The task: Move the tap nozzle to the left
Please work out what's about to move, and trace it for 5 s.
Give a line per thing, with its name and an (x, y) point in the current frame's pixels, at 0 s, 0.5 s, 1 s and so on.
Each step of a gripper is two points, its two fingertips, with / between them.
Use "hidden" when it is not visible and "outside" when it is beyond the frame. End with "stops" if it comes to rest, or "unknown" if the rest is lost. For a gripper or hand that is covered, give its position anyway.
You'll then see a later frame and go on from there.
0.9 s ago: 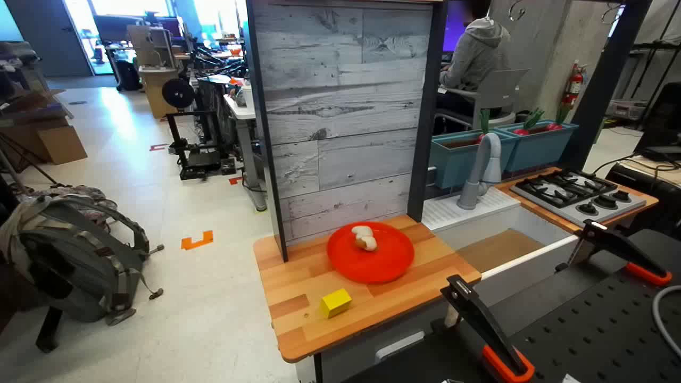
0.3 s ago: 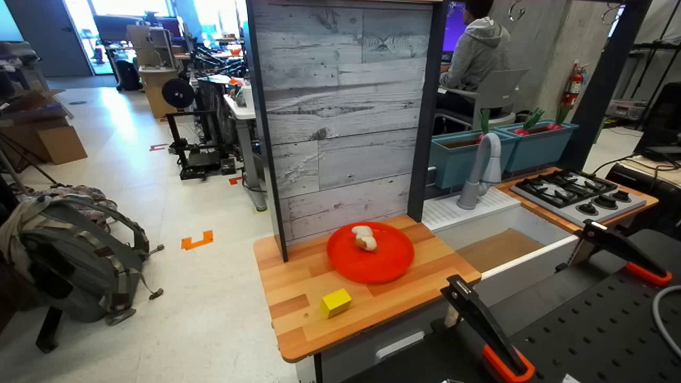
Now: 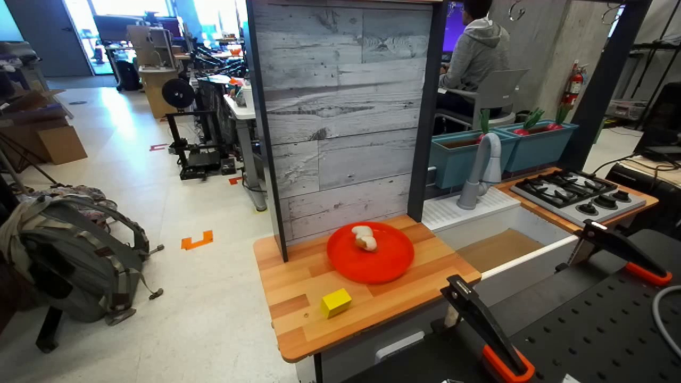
gripper: outside outside (493, 35)/(438, 26) (511, 80)/(463, 75) (520, 110)/(477, 109) (521, 142)/(480, 142) (521, 152)/(484, 153) (504, 158)/(490, 159) (495, 159)/(485, 158) (485, 158)/(476, 155) (478, 155)/(468, 153)

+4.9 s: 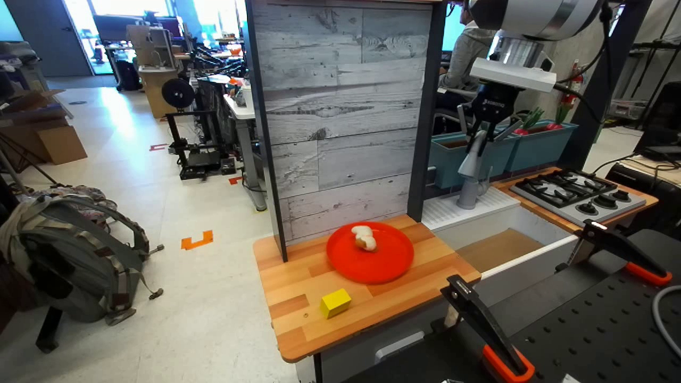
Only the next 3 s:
gripper: (479, 155)/(469, 153) (472, 154)/(463, 151) (464, 149)/(445, 140) (464, 146)/(433, 129) (466, 142)/(433, 125) (485, 109)/(446, 94) (487, 107)/(441, 98)

